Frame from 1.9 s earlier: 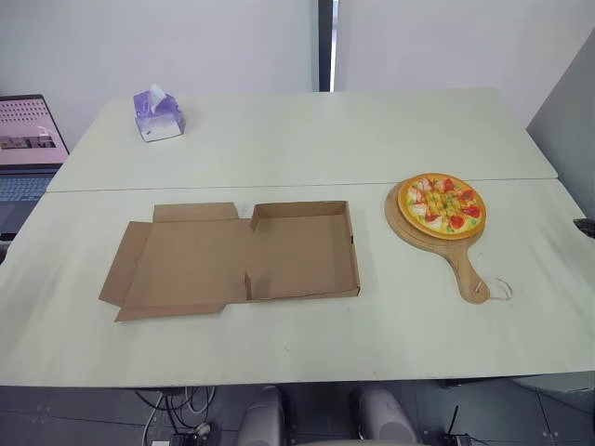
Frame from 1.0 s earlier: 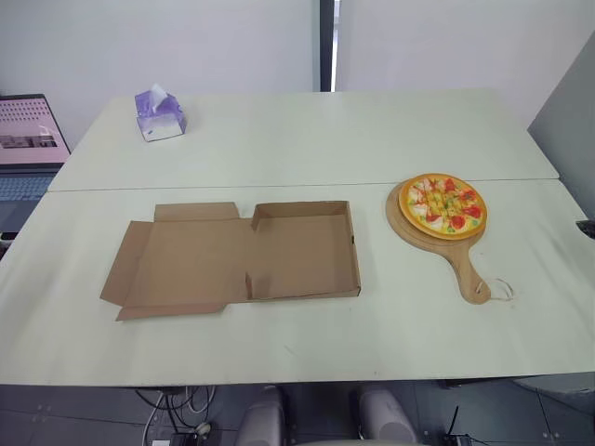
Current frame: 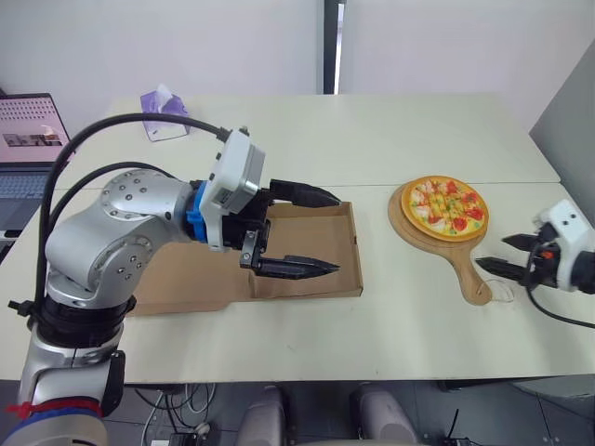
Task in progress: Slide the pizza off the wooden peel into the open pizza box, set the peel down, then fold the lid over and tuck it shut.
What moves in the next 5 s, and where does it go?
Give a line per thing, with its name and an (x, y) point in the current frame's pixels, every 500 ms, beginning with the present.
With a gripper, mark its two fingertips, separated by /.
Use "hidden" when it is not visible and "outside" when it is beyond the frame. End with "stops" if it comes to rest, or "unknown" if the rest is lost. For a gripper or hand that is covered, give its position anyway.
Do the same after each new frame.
toy pizza: (444, 209) (461, 214) (457, 213) (453, 213) (444, 199) (387, 135) (323, 146) (307, 159) (312, 217) (315, 253) (315, 254)
wooden pizza peel: (442, 230) (456, 235) (453, 235) (449, 234) (443, 220) (390, 157) (328, 164) (314, 176) (317, 176) (323, 170) (372, 188)
cardboard pizza box: (235, 256) (246, 252) (245, 252) (244, 253) (241, 254) stops
left gripper: (341, 202)/(340, 268) (344, 202)/(347, 267) (346, 201)/(348, 267) (348, 200)/(350, 268) (337, 190)/(342, 251) (259, 133)/(281, 182) (220, 158)/(244, 199) (202, 171)/(224, 213) (204, 171)/(226, 215) (205, 167)/(228, 211) (251, 164)/(269, 211)
right gripper: (475, 260)/(501, 240) (453, 260)/(483, 244) (454, 264)/(480, 252) (455, 268)/(477, 259) (451, 256)/(470, 248) (420, 192)/(437, 180) (376, 197)/(386, 179) (366, 203)/(374, 183) (365, 208)/(372, 190) (367, 202)/(375, 183) (404, 221)/(416, 206)

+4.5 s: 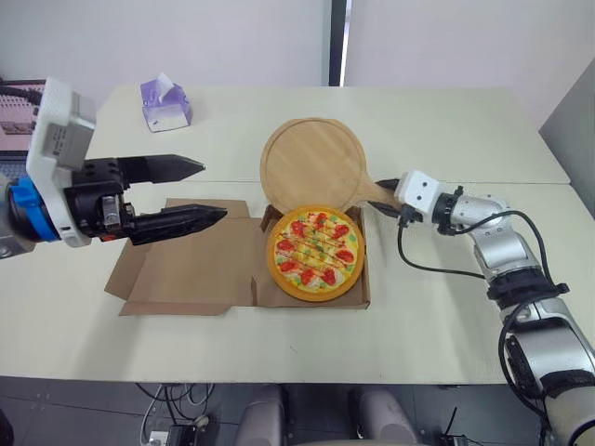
wooden pizza peel: (323, 170) (372, 188) (422, 205) (471, 223) (470, 225) (469, 226) (471, 228) stops
left gripper: (205, 167)/(228, 211) (251, 164)/(269, 211) (297, 160)/(311, 212) (343, 156)/(352, 212) (281, 187)/(284, 223) (218, 219)/(215, 235) (180, 249)/(179, 259) (149, 278)/(150, 286) (145, 278)/(147, 288) (153, 290)/(155, 297) (148, 282)/(150, 287)
right gripper: (367, 202)/(375, 183) (404, 221)/(416, 206) (441, 241)/(456, 229) (478, 260)/(497, 252) (412, 224)/(431, 200) (347, 188)/(365, 149) (312, 199)/(325, 152) (286, 221)/(292, 169) (276, 226)/(282, 172) (276, 224)/(283, 171) (296, 211)/(302, 172)

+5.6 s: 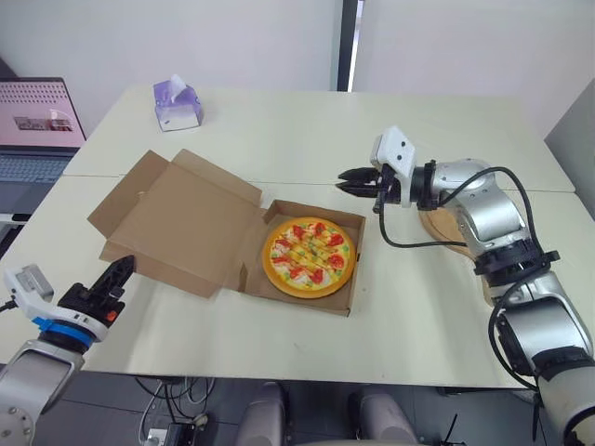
toy pizza: (309, 257) (303, 258) (297, 258) (283, 256) (281, 254) stops
cardboard pizza box: (227, 236) (244, 222) (261, 207) (272, 202) (277, 200) (279, 198) (281, 197) stops
left gripper: (132, 256)/(134, 262) (156, 214)/(157, 221) (180, 173)/(180, 179) (210, 148)/(210, 154) (216, 144)/(216, 149) (219, 142)/(220, 146) (221, 140)/(223, 145) (222, 140)/(224, 144) (222, 136)/(224, 141) stops
right gripper: (336, 185)/(338, 177) (346, 214)/(348, 209) (357, 244)/(357, 241) (338, 266)/(339, 264) (332, 276)/(332, 273) (329, 280)/(329, 276) (328, 284)/(328, 280) (335, 286)/(335, 283) (336, 251)/(345, 241) (345, 166)/(375, 140) (326, 142)/(354, 122)

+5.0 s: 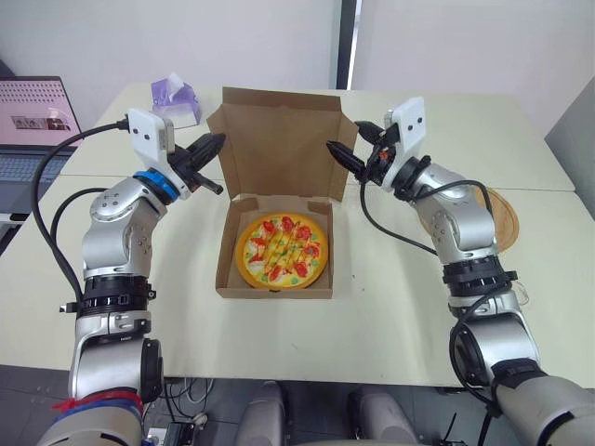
toy pizza: (282, 251) (280, 251) (278, 251) (276, 252) (274, 252) (274, 252) (273, 252) stops
wooden pizza peel: (472, 229) (470, 228) (468, 226) (465, 224) stops
cardboard pizza box: (280, 193) (277, 193) (273, 196) (268, 199) (264, 203) (262, 217) (260, 225) (259, 231) (258, 234) (257, 237) (257, 240)
left gripper: (224, 133)/(226, 138) (222, 134)/(224, 138) (217, 138)/(219, 143) (212, 143)/(213, 148) (207, 150)/(209, 155) (204, 168)/(206, 172) (199, 181)/(201, 186) (194, 190)/(197, 194) (190, 193)/(193, 198) (187, 196)/(190, 201) (185, 200)/(189, 205)
right gripper: (326, 142)/(354, 122) (337, 136)/(340, 133) (331, 138)/(333, 135) (324, 140)/(326, 138) (318, 146)/(321, 143) (318, 165)/(321, 162) (316, 176)/(319, 173) (315, 183)/(317, 181) (313, 189)/(316, 186) (312, 195)/(315, 191) (310, 195)/(313, 191)

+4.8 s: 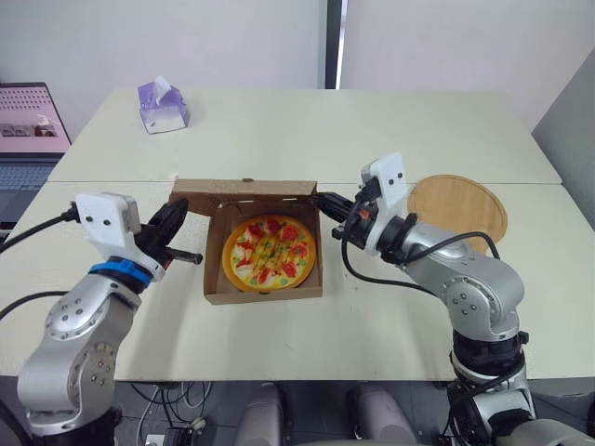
cardboard pizza box: (257, 239) (259, 241) (261, 243) (263, 245) (260, 246) (261, 247) stops
left gripper: (185, 198)/(188, 203) (186, 203)/(190, 209) (187, 209)/(192, 215) (188, 215)/(194, 221) (186, 233)/(204, 240) (158, 248)/(184, 258) (132, 230)/(134, 233) (186, 247)/(188, 251) (200, 252)/(201, 256) (199, 257)/(200, 260) (197, 263)/(198, 265)
right gripper: (311, 198)/(314, 194) (309, 191)/(311, 187) (306, 184)/(308, 181) (304, 177)/(305, 174) (302, 206)/(303, 203) (300, 213)/(301, 210) (297, 218)/(298, 216) (297, 224)/(298, 220) (295, 231)/(296, 228) (295, 236)/(296, 232) (295, 240)/(296, 236)

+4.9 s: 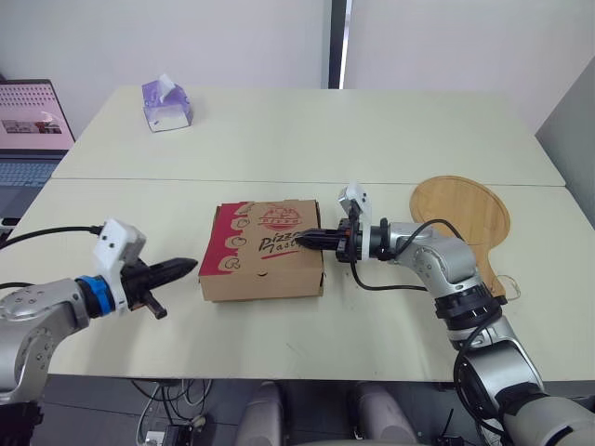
left gripper: (196, 260)/(198, 263) (198, 272)/(199, 276) (206, 251)/(207, 255) (223, 246)/(224, 250) (232, 252)/(233, 256) (232, 249)/(233, 253) (232, 247)/(233, 251) (232, 255)/(233, 258) (230, 256)/(231, 259) (230, 255)/(231, 259) (221, 251)/(222, 254)
right gripper: (295, 240)/(296, 236) (294, 240)/(295, 236) (295, 240)/(296, 237) (323, 231)/(324, 227) (329, 263)/(328, 231) (313, 284)/(313, 233) (299, 275)/(302, 228) (306, 284)/(308, 239) (331, 267)/(332, 245) (327, 264)/(327, 261) (323, 263)/(323, 260)

